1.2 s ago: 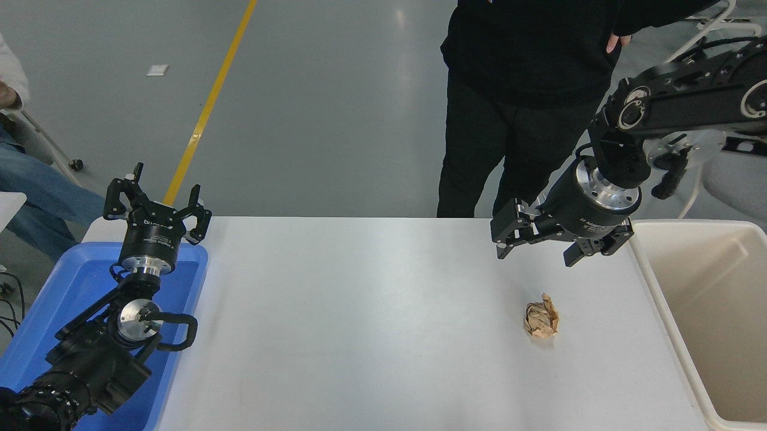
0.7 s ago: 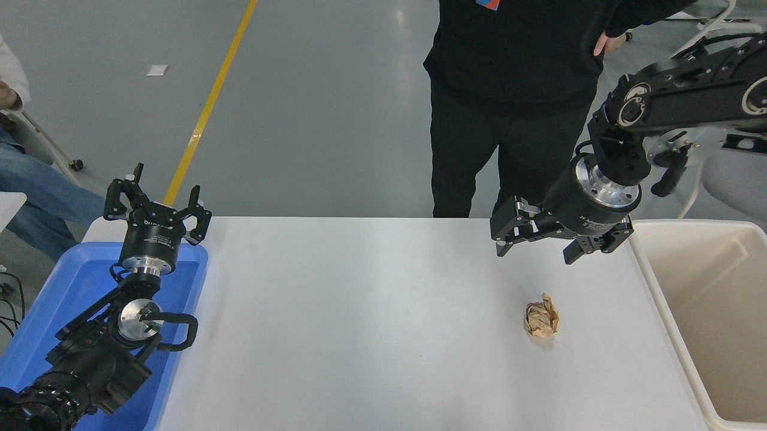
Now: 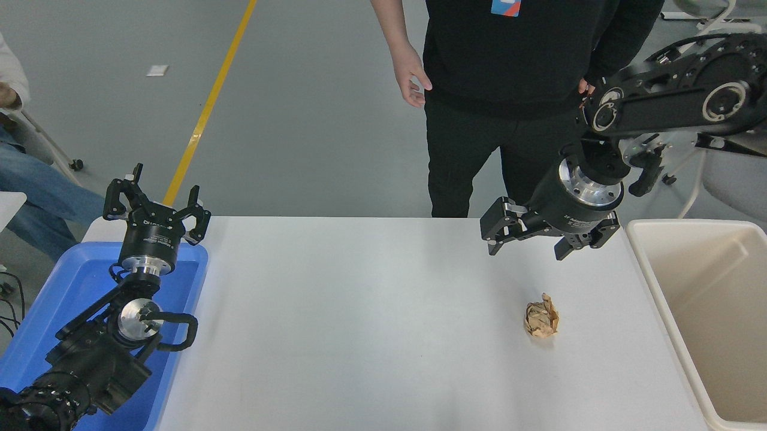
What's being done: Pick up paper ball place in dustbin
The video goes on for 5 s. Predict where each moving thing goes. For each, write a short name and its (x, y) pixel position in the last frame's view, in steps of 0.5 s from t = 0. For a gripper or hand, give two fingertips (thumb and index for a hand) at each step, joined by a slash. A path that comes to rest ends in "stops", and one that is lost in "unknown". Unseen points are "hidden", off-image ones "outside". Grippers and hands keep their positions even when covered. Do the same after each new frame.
crumpled brown paper ball: (542, 317) (542, 317) (542, 317) (542, 317) (542, 317) (542, 318) (540, 320) (536, 323) (547, 246) (580, 168) (656, 147)
human hand on the left: (430, 89)/(423, 104) (436, 77)/(429, 83) (443, 69)/(437, 77) (436, 60)/(430, 72) outside outside outside outside outside outside outside
human hand on the right: (580, 91)/(588, 95) (593, 69)/(600, 73) (593, 66)/(599, 71) (602, 47)/(605, 54) outside outside outside outside outside outside outside
robot's right gripper: (495, 247)/(556, 252) (497, 251)/(555, 256) (523, 250)/(580, 258) (538, 267)/(590, 280) (537, 273)/(584, 292) (527, 294)/(571, 316) (533, 300)/(566, 317) (536, 313)/(536, 313) (545, 244)/(545, 244) (575, 136)/(575, 136) (661, 126)/(661, 126)

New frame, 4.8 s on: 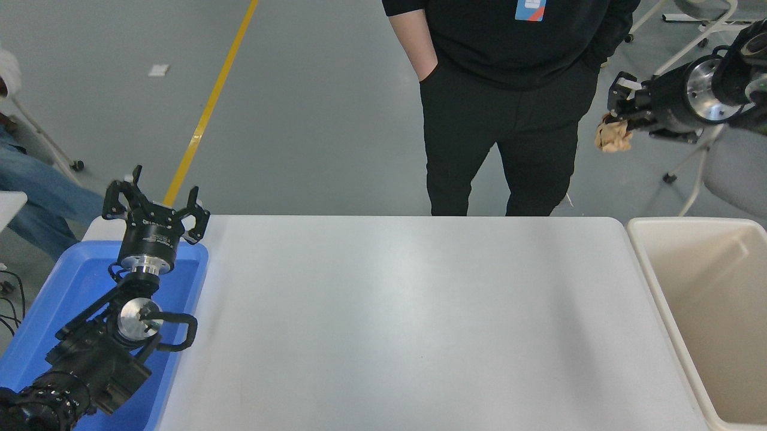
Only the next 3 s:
crumpled brown paper ball: (614, 135) (714, 164) (756, 262) (752, 314) hidden hidden hidden
robot's right gripper: (609, 120)/(609, 120) (727, 152)/(727, 152) outside outside (759, 297)/outside (689, 211)/(710, 256) (550, 174)/(592, 201)

